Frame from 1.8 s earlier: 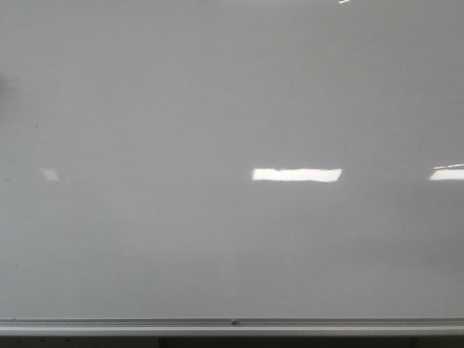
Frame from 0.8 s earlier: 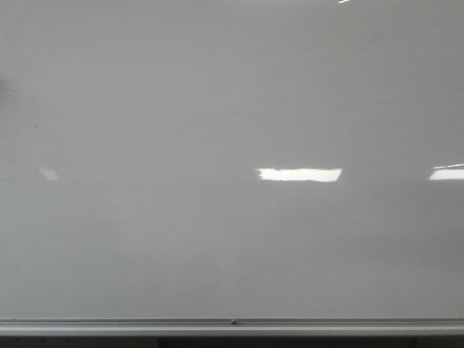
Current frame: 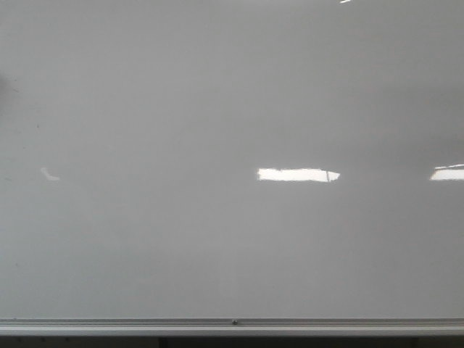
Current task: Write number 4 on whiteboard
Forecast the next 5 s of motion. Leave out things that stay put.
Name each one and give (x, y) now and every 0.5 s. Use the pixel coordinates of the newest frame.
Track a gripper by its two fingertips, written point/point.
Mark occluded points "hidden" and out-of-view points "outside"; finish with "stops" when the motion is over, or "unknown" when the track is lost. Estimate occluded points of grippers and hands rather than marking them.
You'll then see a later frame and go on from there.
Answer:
whiteboard marker with taped grip: hidden hidden hidden hidden hidden hidden hidden (20, 78) (97, 88) (174, 99) (237, 108)
robot's left gripper: outside outside outside outside outside outside outside (2, 116)/(10, 119) (158, 148)/(157, 156) (195, 147)/(194, 156) (206, 137)/(204, 146)
robot's right gripper: outside outside outside outside outside outside outside outside outside outside (369, 52)/(380, 30)

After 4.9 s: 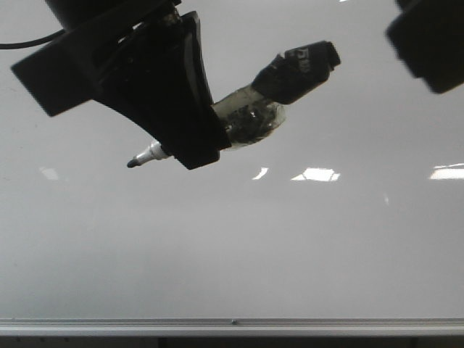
whiteboard marker with taped grip: (236, 108) (237, 107) (238, 106) (274, 106) (399, 68) (452, 27) (422, 35) (382, 72) (355, 105) (389, 74) (421, 54)
robot's left gripper: (203, 140)/(202, 149) (209, 134)/(208, 143) (207, 134)/(206, 143) (222, 111)/(222, 159) (223, 119)/(223, 145) (223, 131)/(223, 131) stops
robot's right gripper: (422, 38)/(429, 19) (285, 83)/(303, 61) (279, 93)/(288, 83) (302, 103)/(309, 94) outside outside (462, 24)/outside (410, 61)/(427, 61) (376, 104)/(392, 103) outside (444, 42)/(461, 43)

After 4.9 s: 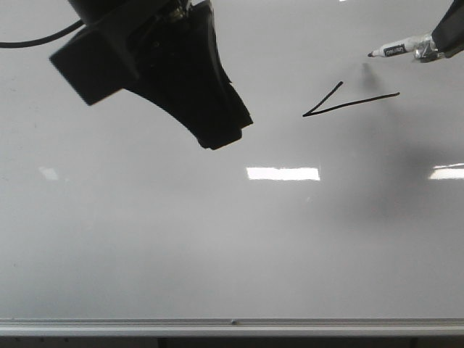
whiteboard marker with taped grip: (420, 44) (424, 105) (410, 142) (331, 87) (302, 57) (299, 52) hidden hidden hidden hidden hidden
robot's left gripper: (223, 131)/(223, 131) (223, 131)/(223, 131) (224, 131)/(224, 131) (251, 68)/(266, 111) (257, 67)/(274, 104) (265, 91)/(268, 100) (223, 74)/(227, 80) outside outside outside outside
robot's right gripper: (448, 36)/outside (440, 57)/(456, 58) (459, 147)/outside (393, 84)/(401, 80) (345, 49)/(353, 45) (348, 51)/(356, 45) outside outside outside outside outside

